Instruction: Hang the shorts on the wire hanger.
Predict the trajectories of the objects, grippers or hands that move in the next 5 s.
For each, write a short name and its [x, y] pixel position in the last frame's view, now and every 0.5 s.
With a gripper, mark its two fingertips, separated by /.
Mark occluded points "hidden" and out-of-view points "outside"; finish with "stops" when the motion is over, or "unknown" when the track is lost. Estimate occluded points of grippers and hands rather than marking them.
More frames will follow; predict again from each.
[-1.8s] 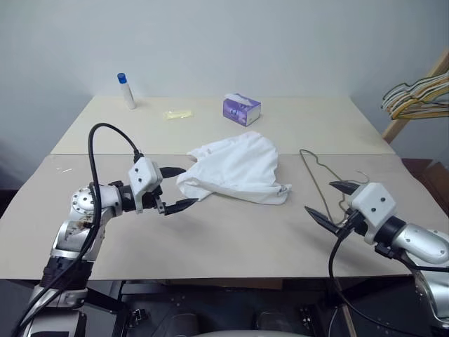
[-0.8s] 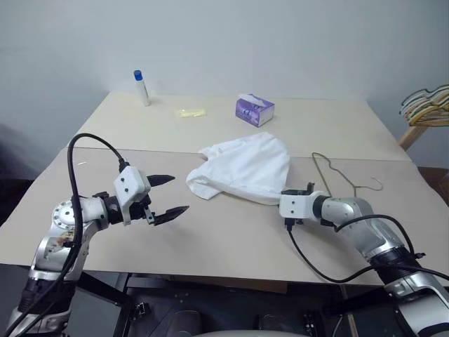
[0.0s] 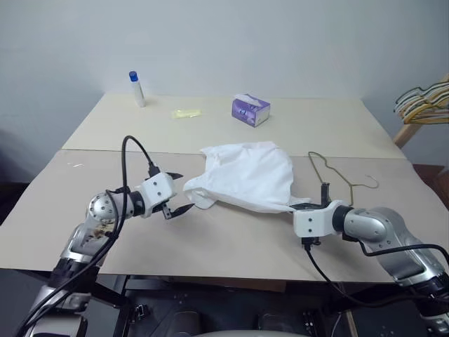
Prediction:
white shorts: [246, 177] [246, 177] [243, 177] [238, 162] [233, 170] [229, 178] [224, 197] [219, 209] [215, 218] [217, 218] [209, 219]
olive wire hanger: [340, 187] [336, 185] [332, 184] [328, 183] [325, 181] [321, 179] [323, 178] [325, 179] [326, 179] [337, 178] [290, 145]
left gripper: [184, 176]/[195, 204] [198, 181]/[203, 195] [198, 181]/[199, 184] [186, 148]/[187, 151] [185, 183]/[185, 186] [183, 218]/[183, 221] [181, 235]/[182, 242] [184, 194]/[187, 211] [190, 162]/[196, 187] [201, 161]/[208, 185] [206, 130]/[217, 156]
right gripper: [289, 206]/[290, 208] [288, 206]/[289, 208] [289, 196]/[290, 199] [291, 143]/[291, 146] [287, 169]/[287, 172] [282, 195]/[284, 197] [291, 214]/[290, 218] [317, 201]/[310, 210] [336, 193]/[327, 203] [338, 204]/[337, 206] [320, 158]/[319, 161]

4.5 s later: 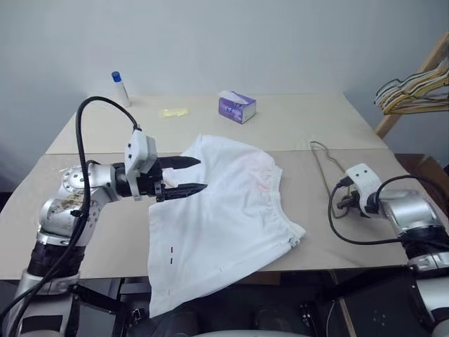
white shorts: [217, 218] [209, 219] [204, 221] [201, 223] [203, 221] [210, 219] [216, 218] [217, 218] stops
olive wire hanger: [337, 178] [290, 145] [262, 134] [255, 133] [246, 149] [241, 166] [246, 167] [276, 173] [328, 191] [331, 204] [310, 193]
left gripper: [201, 161]/[208, 185] [206, 130]/[217, 156] [216, 139]/[224, 161] [220, 161]/[223, 170] [210, 175]/[211, 177] [203, 184]/[203, 187] [207, 184]/[207, 189] [198, 170]/[202, 186] [192, 159]/[200, 189] [201, 172]/[207, 205] [200, 173]/[206, 205]
right gripper: [338, 204]/[337, 206] [320, 158]/[319, 161] [303, 139]/[303, 142] [297, 135]/[297, 138] [297, 141]/[294, 160] [289, 159]/[283, 187] [275, 180]/[274, 192] [296, 205]/[295, 207] [330, 238]/[330, 240] [332, 250]/[332, 252] [317, 237]/[317, 240]

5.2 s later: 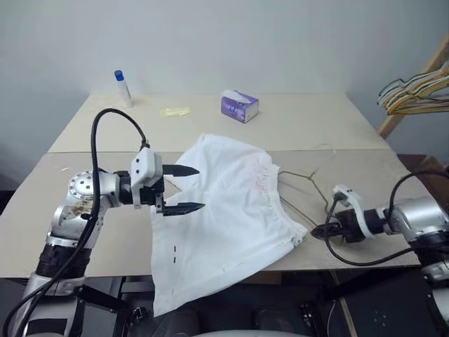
white shorts: [220, 217] [226, 213] [211, 219] [205, 223] [203, 224] [202, 224] [200, 224] [198, 224] [208, 224] [214, 223] [216, 222]
olive wire hanger: [301, 187] [300, 166] [244, 158] [230, 164] [229, 162] [227, 157] [223, 147] [218, 150] [213, 167] [215, 172] [217, 175]
left gripper: [200, 172]/[206, 204] [195, 168]/[202, 201] [192, 124]/[196, 159] [198, 160]/[195, 184] [193, 178]/[194, 180] [190, 179]/[192, 182] [189, 177]/[190, 179] [184, 181]/[185, 183] [179, 189]/[181, 191] [181, 191]/[182, 193] [181, 192]/[183, 194]
right gripper: [311, 231]/[311, 234] [311, 207]/[311, 209] [275, 189]/[275, 192] [265, 194]/[265, 197] [277, 183]/[272, 192] [285, 176]/[274, 192] [267, 190]/[249, 204] [255, 199]/[251, 204] [267, 197]/[268, 200] [272, 194]/[272, 196] [269, 190]/[269, 193]

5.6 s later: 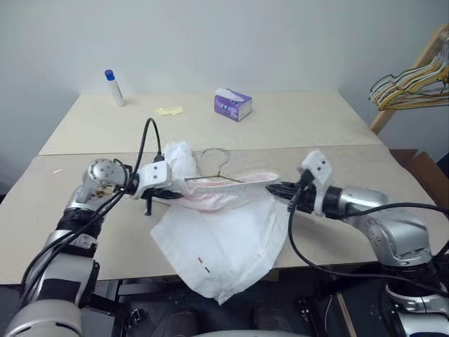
white shorts: [217, 221] [224, 220] [229, 219] [233, 219] [239, 221] [268, 214] [334, 198] [398, 195] [408, 207] stops
olive wire hanger: [220, 179] [225, 176] [230, 174] [236, 173] [252, 176] [309, 171] [365, 159] hidden hidden hidden hidden
left gripper: [182, 194]/[183, 197] [190, 191]/[190, 194] [193, 188]/[193, 190] [197, 187]/[198, 189] [191, 166]/[196, 176] [191, 114]/[205, 136] [217, 84]/[235, 106] [227, 80]/[246, 105] [226, 87]/[244, 115] [228, 90]/[245, 118] [229, 91]/[246, 120]
right gripper: [265, 186]/[266, 188] [263, 183]/[262, 192] [267, 177]/[264, 195] [267, 182]/[265, 198] [275, 203]/[275, 205] [312, 209]/[312, 211] [376, 182]/[376, 185] [431, 146]/[431, 150] outside outside outside

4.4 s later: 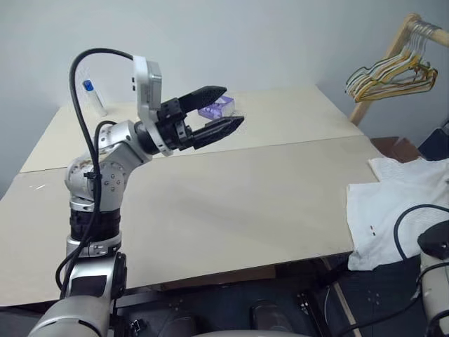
white shorts: [411, 208] [411, 208] [413, 207] [416, 210] [418, 215] [418, 214] [431, 222] [431, 235] [431, 229] [429, 221] [429, 220]
left gripper: [227, 89]/[245, 118] [228, 91]/[245, 120] [227, 92]/[244, 121] [228, 97]/[245, 126] [229, 103]/[245, 132] [227, 108]/[243, 136] [231, 109]/[246, 138] [236, 109]/[250, 138] stops

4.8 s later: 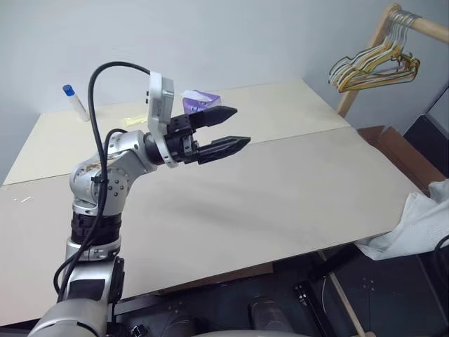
white shorts: [429, 222] [429, 217] [428, 213] [428, 214] [428, 217] [429, 216] [429, 215] [429, 215] [430, 216] [431, 213] [431, 218]
left gripper: [238, 110]/[251, 138] [240, 110]/[253, 138] [241, 110]/[255, 138] [241, 115]/[256, 143] [240, 119]/[255, 147] [237, 121]/[253, 148] stops

